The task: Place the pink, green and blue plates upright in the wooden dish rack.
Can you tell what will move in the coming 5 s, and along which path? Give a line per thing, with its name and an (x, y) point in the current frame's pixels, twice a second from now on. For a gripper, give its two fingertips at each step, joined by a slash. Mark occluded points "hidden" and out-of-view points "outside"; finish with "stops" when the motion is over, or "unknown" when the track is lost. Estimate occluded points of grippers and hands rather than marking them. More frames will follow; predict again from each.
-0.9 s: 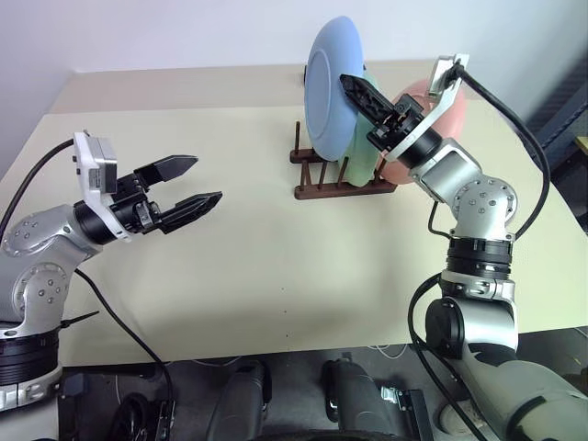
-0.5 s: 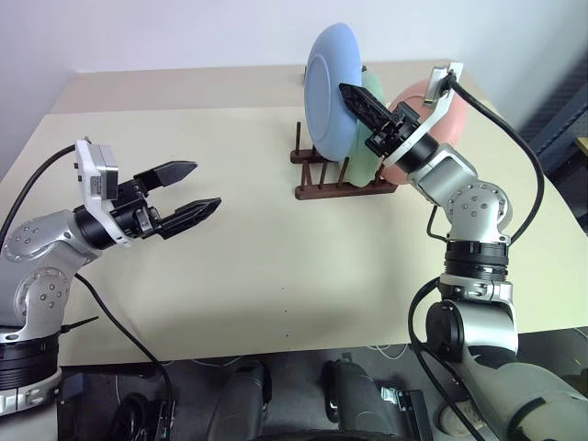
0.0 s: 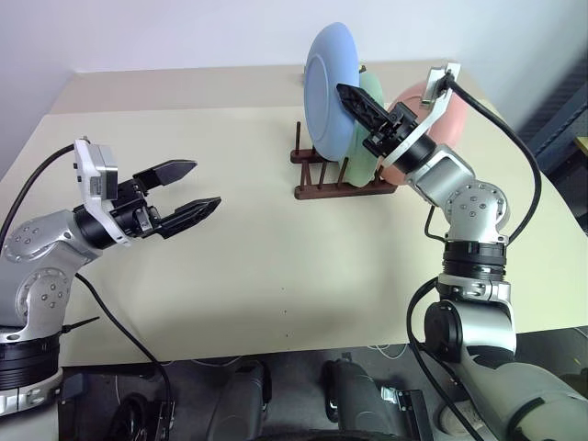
blue plate: (332, 91) (332, 89) (336, 74) (329, 74) (322, 95) (321, 106) (318, 124) (315, 132) stops
left gripper: (197, 163)/(221, 198) (196, 162)/(221, 197) (196, 162)/(221, 197) (196, 162)/(221, 196) (196, 161)/(222, 196) (196, 161)/(222, 196) (197, 161)/(222, 196) (197, 161)/(222, 196) (202, 165)/(225, 200) (214, 176)/(233, 212) (226, 187)/(240, 223)
right gripper: (336, 85)/(345, 86) (337, 80)/(346, 82) (342, 61)/(352, 62) (336, 60)/(345, 62) (326, 85)/(335, 86) (324, 97)/(333, 98) (318, 109)/(325, 110) (311, 108)/(316, 109) (345, 89)/(350, 90) (431, 74)/(437, 73) (517, 58)/(524, 57)

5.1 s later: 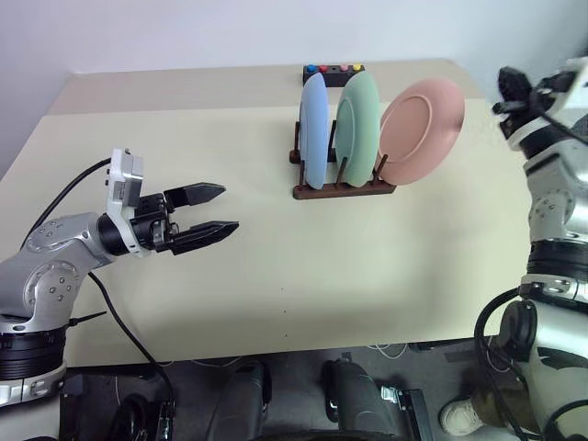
pink plate: (421, 131) (421, 131) (417, 131) (409, 130) (401, 130) stops
left gripper: (225, 188)/(239, 223) (225, 188)/(239, 223) (224, 188)/(238, 223) (223, 186)/(238, 222) (222, 186)/(237, 221) (222, 186)/(237, 220) (222, 186)/(237, 220) (221, 186)/(237, 220) (221, 186)/(236, 220) (221, 186)/(236, 220) (212, 176)/(231, 211)
right gripper: (501, 70)/(506, 67) (466, 98)/(470, 95) (442, 104)/(446, 100) (436, 97)/(440, 93) (439, 86)/(442, 82) (421, 64)/(425, 60) (390, 96)/(394, 92) (373, 115)/(376, 111) (370, 113)/(373, 109) (410, 49)/(432, 42) (399, 144)/(418, 114)

